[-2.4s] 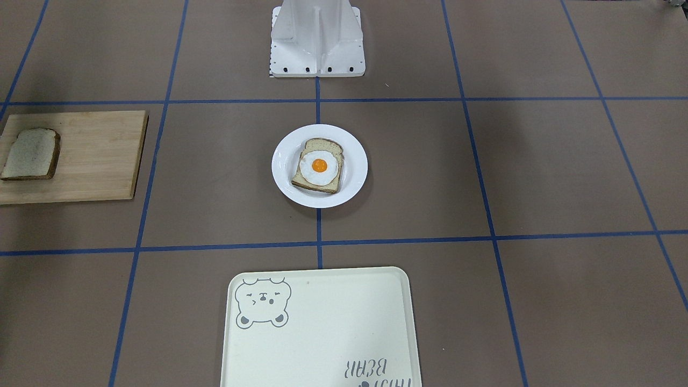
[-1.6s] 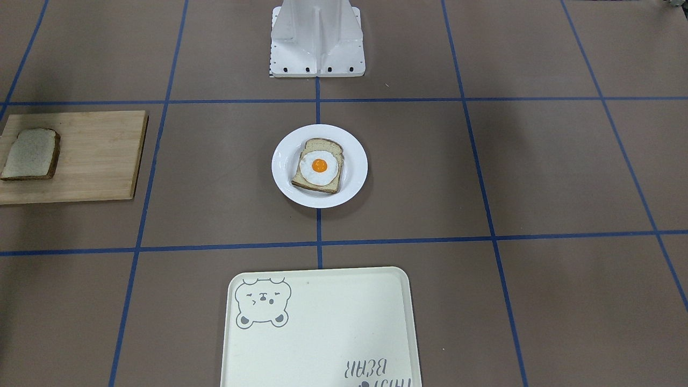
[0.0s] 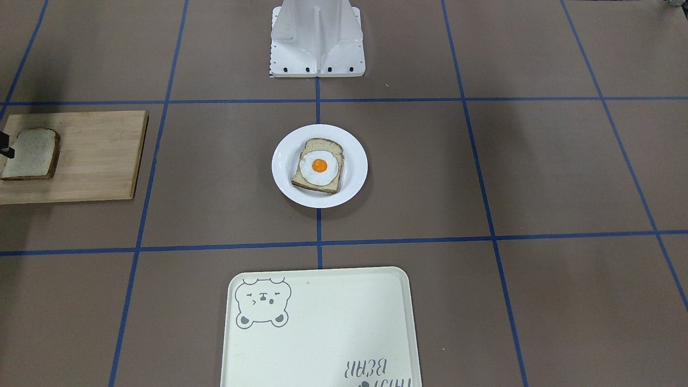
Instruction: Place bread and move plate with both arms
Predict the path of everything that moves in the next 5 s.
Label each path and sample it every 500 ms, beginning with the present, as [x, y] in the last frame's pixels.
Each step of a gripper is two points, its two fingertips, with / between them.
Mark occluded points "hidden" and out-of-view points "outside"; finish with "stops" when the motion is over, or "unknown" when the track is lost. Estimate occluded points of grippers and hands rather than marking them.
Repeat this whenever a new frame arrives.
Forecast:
plain bread slice: [30, 154] [30, 154] [30, 154] [30, 154] [30, 154] [31, 154] [41, 155] [69, 158] [102, 160] [174, 158] [247, 156]
robot's left gripper: outside outside outside outside outside outside outside outside outside/[685, 143] outside/[683, 140] outside/[682, 136]
robot's right gripper: [11, 156]/outside [16, 159]/outside [16, 164]/outside [20, 164]/outside [17, 166]/[1, 169] [15, 167]/[8, 168] [17, 166]/[15, 166] [29, 156]/[28, 156] [78, 165]/[77, 165] [223, 163]/[222, 163] [294, 151]/[293, 151]

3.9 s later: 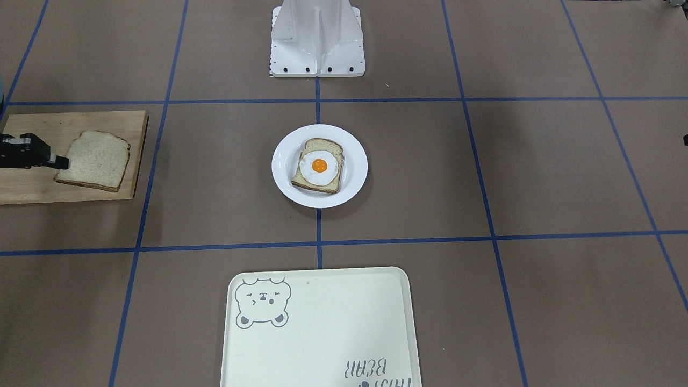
plain bread slice: [95, 160] [167, 158] [239, 156] [312, 154] [318, 161] stops
robot's left gripper: outside/[685, 143] outside/[683, 140] outside/[682, 137] outside/[681, 135] outside/[681, 136] outside/[665, 145] [598, 168]/[568, 162] [480, 184]/[455, 178] [403, 169]/[381, 162] [376, 163]/[360, 157] [369, 161]/[355, 156]
robot's right gripper: [68, 164]/[67, 165] [209, 164]/[208, 164] [291, 152]/[290, 152] [301, 154]/[300, 154] [299, 166]/[298, 166] [306, 163]/[288, 162] [255, 172]/[223, 170] [168, 200]/[132, 204] [118, 213]/[78, 218] [109, 214]/[68, 218] [108, 214]/[67, 218]

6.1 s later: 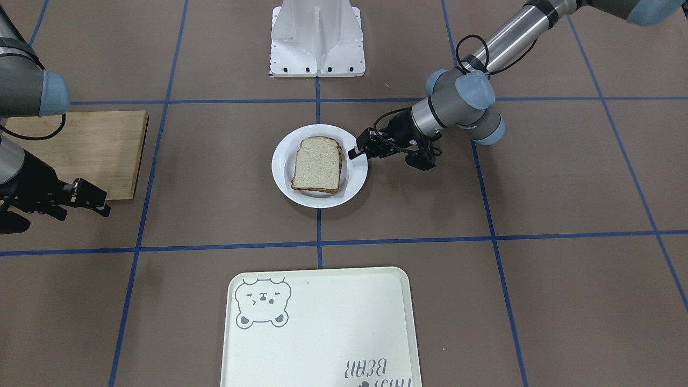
plain bread slice: [317, 164] [317, 164] [316, 164] [314, 171] [313, 193] [316, 240] [320, 295] [324, 338] stops
white plate: [319, 166] [319, 166] [318, 167] [318, 172] [316, 192] [316, 237] [319, 289] [322, 329] stops
bread slice with fried egg: [318, 167] [318, 167] [317, 167] [316, 172] [315, 192] [317, 238] [319, 290] [322, 332] stops
robot's left gripper: [358, 159]/[349, 155] [356, 158]/[348, 155] [353, 157]/[347, 155] [350, 157]/[349, 156] [350, 173]/[349, 172] [342, 214]/[341, 214] [340, 268]/[339, 268] [337, 289]/[337, 289] [338, 290]/[338, 291] [353, 256]/[350, 266] [388, 207]/[386, 212]
robot's right gripper: [107, 213]/[66, 217] [105, 212]/[65, 216] [105, 212]/[64, 216] [105, 211]/[64, 215] [98, 211]/[58, 214] [92, 209]/[52, 212] [89, 204]/[49, 206] stops

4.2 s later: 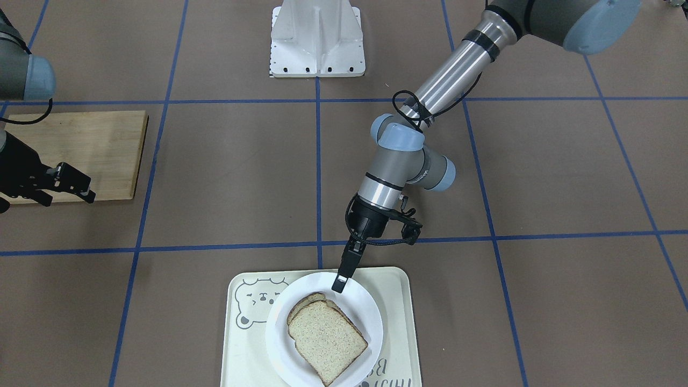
robot's left gripper: [339, 282]/[337, 290] [368, 233]/[365, 242] [422, 183]/[419, 183] [517, 177]/[498, 167] [649, 190]/[609, 185] outside/[668, 166] outside/[667, 144] outside/[668, 130] outside/[661, 128] outside/[654, 123] outside/[652, 122]
robot's right gripper: [91, 199]/[51, 203] [92, 198]/[52, 202] [83, 202]/[42, 205] [45, 211]/[2, 212] [17, 213]/outside [6, 201]/outside outside outside outside outside outside

